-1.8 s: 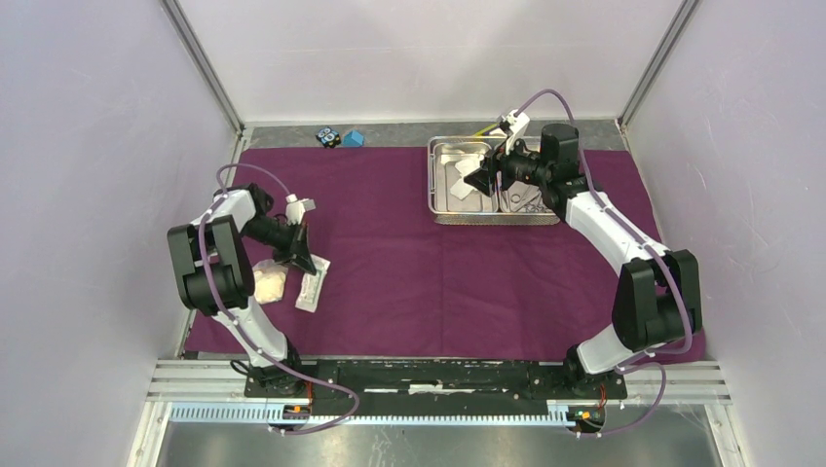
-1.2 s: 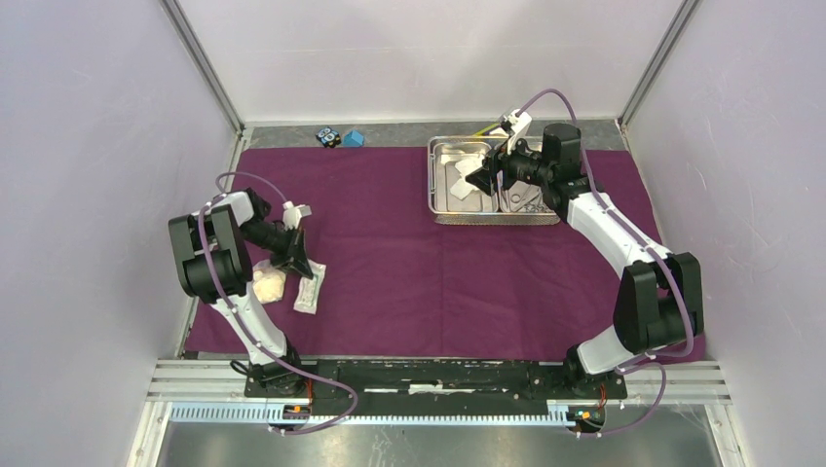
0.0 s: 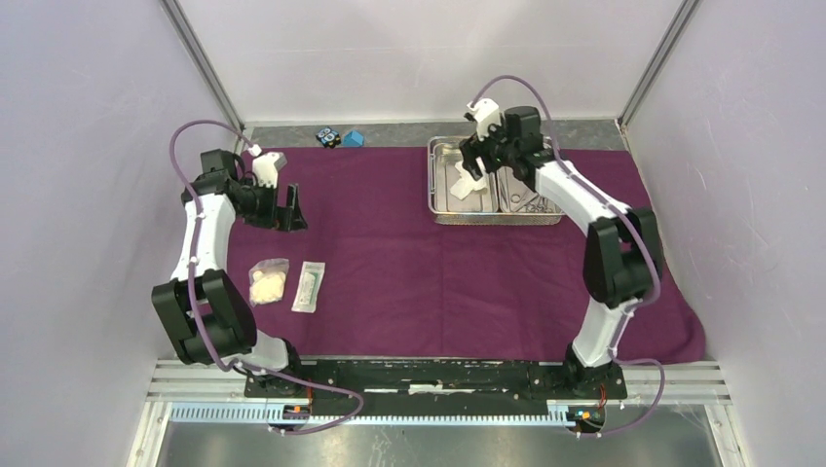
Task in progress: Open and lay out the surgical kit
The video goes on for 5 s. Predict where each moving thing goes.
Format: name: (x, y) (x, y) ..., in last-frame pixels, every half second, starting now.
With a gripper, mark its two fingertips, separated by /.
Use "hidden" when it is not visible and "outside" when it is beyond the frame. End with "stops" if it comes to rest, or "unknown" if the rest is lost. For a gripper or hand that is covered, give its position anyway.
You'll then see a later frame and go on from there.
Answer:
large white gauze: (466, 178) (468, 183) (468, 183) (467, 184) (465, 181) (464, 162) (454, 149) (440, 180) (385, 261) (369, 273) (353, 284)
robot's left gripper: (278, 221)/(306, 226) (310, 207)/(337, 215) (312, 206)/(339, 214) (310, 203)/(337, 212) (310, 202)/(337, 212) (308, 199)/(336, 208) (323, 187)/(347, 199) (320, 184)/(345, 195) (265, 176)/(297, 174) stops
robot's right gripper: (464, 165)/(485, 147) (458, 180)/(478, 161) (459, 186)/(479, 168) (461, 186)/(476, 172) (467, 181)/(470, 178) (467, 168)/(467, 168) (452, 148)/(452, 148) (445, 175)/(445, 174) (383, 261)/(383, 261) (347, 277)/(347, 277) (342, 288)/(342, 287)

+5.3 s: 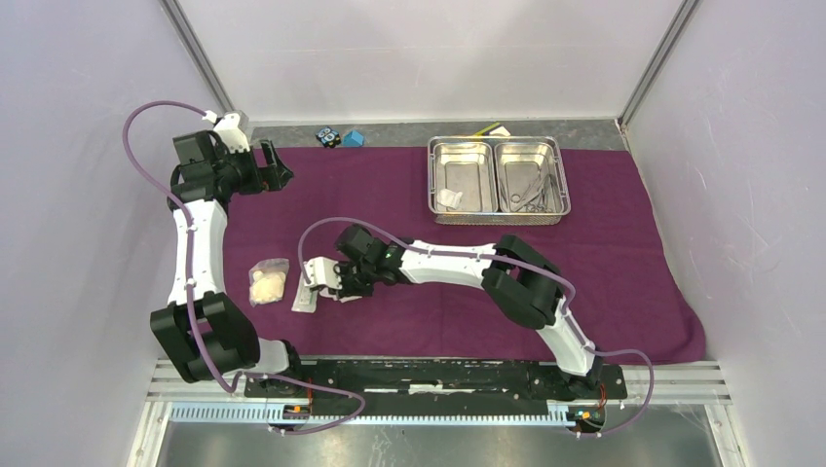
small white gauze: (449, 199) (449, 199) (449, 199) (449, 199) (449, 199) (449, 199) (449, 199) (449, 199) (442, 187) (428, 176) (353, 267)
robot's right gripper: (345, 294)/(345, 293) (351, 301)/(350, 292) (352, 305)/(349, 285) (346, 305)/(342, 277) (376, 227)/(382, 200) (444, 175)/(461, 158) (450, 195)/(465, 182) (452, 196)/(459, 190) (454, 189)/(454, 189) (431, 168)/(431, 168) (357, 262)/(357, 262)

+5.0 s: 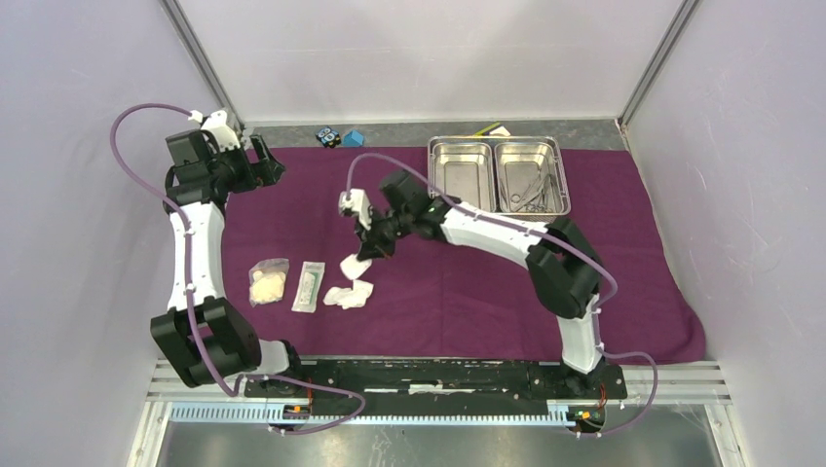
small white gauze: (354, 266) (350, 298) stops
robot's left gripper: (250, 174)/(282, 167) (244, 170)/(278, 164) (244, 171)/(278, 165) (242, 171)/(276, 164) (267, 165)/(295, 158) (310, 155)/(338, 155) (324, 164)/(352, 166) (324, 167)/(352, 168) (319, 171)/(349, 173) (323, 170)/(352, 172) (331, 162)/(359, 162)
robot's right gripper: (359, 257)/(359, 257) (346, 284)/(346, 284) (343, 286)/(345, 278) (350, 262)/(356, 237) (412, 184)/(432, 155) (483, 161)/(512, 142) (525, 178)/(554, 169) (523, 185)/(544, 180) (522, 187)/(542, 181) (525, 193)/(543, 188) (527, 195)/(543, 190)

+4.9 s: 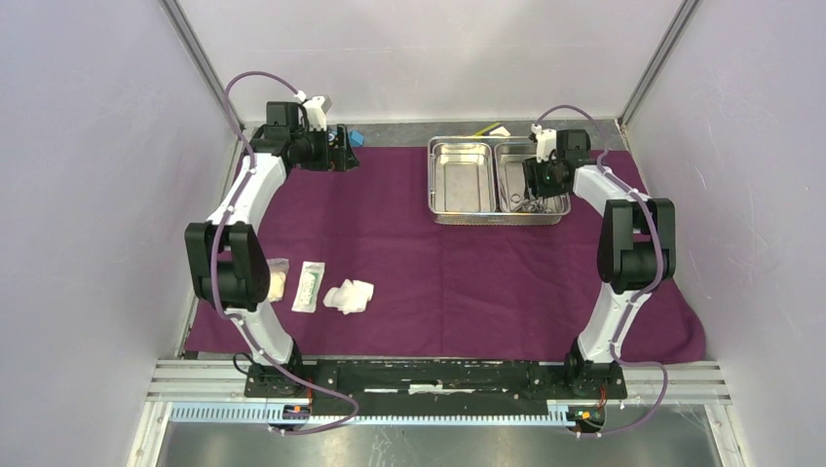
long metal tweezers: (539, 187) (539, 187) (539, 187) (539, 187) (539, 187) (536, 186) (532, 186) (530, 186) (527, 186) (525, 185) (520, 183)
robot's left gripper: (330, 163)/(358, 164) (340, 159)/(368, 160) (347, 162)/(374, 165) stops
robot's right gripper: (526, 195)/(542, 191) (523, 198)/(538, 194) (527, 198)/(539, 195) (527, 199)/(537, 197) (527, 195)/(533, 194) (529, 189)/(529, 189) (525, 188)/(531, 187) (524, 186)/(529, 185) (519, 185)/(525, 184) (518, 186)/(524, 185) (511, 183)/(516, 182)

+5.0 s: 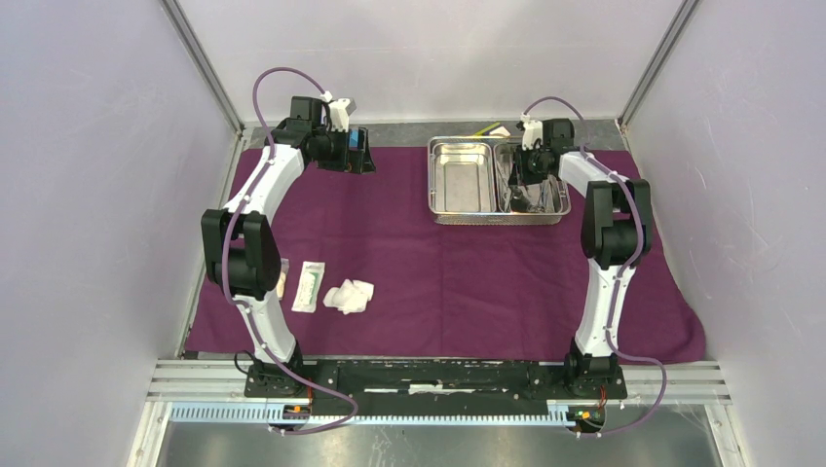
long metal tweezers: (520, 183) (520, 183) (520, 183) (521, 183) (521, 183) (521, 183) (519, 175) (509, 143) (487, 159) (472, 171) (472, 169)
robot's left gripper: (347, 166)/(375, 169) (347, 167)/(375, 170) (347, 167)/(375, 170) (348, 167)/(375, 170) (348, 167)/(375, 170) (348, 167)/(375, 170) (360, 162)/(386, 166) (403, 140)/(424, 146) (447, 187)/(463, 192) (464, 178)/(476, 184) (480, 183)/(485, 186)
robot's right gripper: (511, 182)/(516, 181) (514, 180)/(515, 180) (514, 179)/(514, 179) (515, 178)/(515, 178) (518, 179)/(518, 179) (523, 176)/(523, 176) (517, 163)/(517, 163) (504, 123)/(504, 123) (471, 152)/(471, 152) stops

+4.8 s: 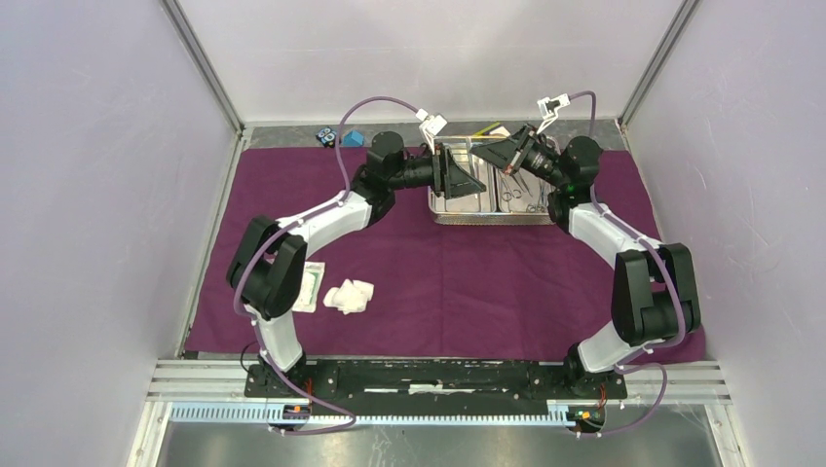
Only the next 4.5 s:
long metal tweezers: (472, 169) (471, 169) (459, 196) (440, 222) (439, 223) (442, 221) (443, 222) (444, 218) (449, 184) (453, 160)
robot's left gripper: (479, 182)/(485, 187) (480, 186)/(480, 186) (454, 218)/(454, 218) (432, 240)/(432, 240) (430, 239)/(430, 239) (430, 238)/(430, 238) (430, 242)/(430, 242) (430, 240)/(430, 240) (402, 187)/(413, 204) (418, 175)/(430, 176)
robot's right gripper: (473, 148)/(473, 148) (473, 149)/(473, 149) (482, 167)/(489, 153) (474, 197)/(470, 188) (465, 200)/(470, 181) (456, 220)/(457, 201) (448, 221)/(448, 210) (447, 217)/(447, 217) (459, 177)/(459, 177) (465, 149)/(465, 149)

